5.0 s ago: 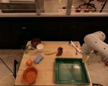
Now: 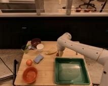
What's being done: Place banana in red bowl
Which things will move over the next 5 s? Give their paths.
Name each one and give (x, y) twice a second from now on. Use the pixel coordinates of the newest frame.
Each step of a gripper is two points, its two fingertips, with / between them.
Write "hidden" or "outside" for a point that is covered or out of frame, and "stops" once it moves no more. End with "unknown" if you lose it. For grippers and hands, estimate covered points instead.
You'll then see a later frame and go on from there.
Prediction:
robot gripper: (60, 56)/(59, 55) (60, 56)/(58, 55) (59, 56)/(58, 54) (59, 57)/(57, 54) (58, 57)/(57, 54) (58, 57)/(56, 53) (57, 57)/(56, 53) (57, 57)/(55, 53) stops

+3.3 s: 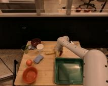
robot gripper: (57, 57)/(55, 53) (57, 57)/(55, 53) (57, 57)/(55, 53) (57, 57)/(55, 53) (57, 56)/(54, 52) (55, 56)/(51, 51) (52, 56)/(47, 50) (53, 56)/(49, 51) (53, 55)/(51, 52) (53, 56)/(50, 53) (52, 56)/(50, 53)

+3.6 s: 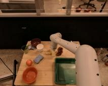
yellow banana: (51, 53) (51, 53) (50, 54) (50, 54) (49, 55) (49, 56) (48, 56) (48, 57) (48, 59) (48, 59) (48, 60)
robot gripper: (54, 56)/(49, 51) (53, 55)/(51, 52) (53, 56)/(50, 53) (52, 56)/(50, 53) (51, 57)/(49, 54) (51, 57)/(48, 54) (50, 57)/(48, 54) (50, 58)/(47, 55) (49, 59)/(47, 56) (50, 60)/(46, 57) (50, 62)/(45, 58)

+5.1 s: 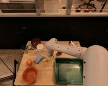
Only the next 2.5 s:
robot gripper: (50, 63)/(45, 58) (49, 62)/(46, 58) (49, 61)/(47, 59) stops

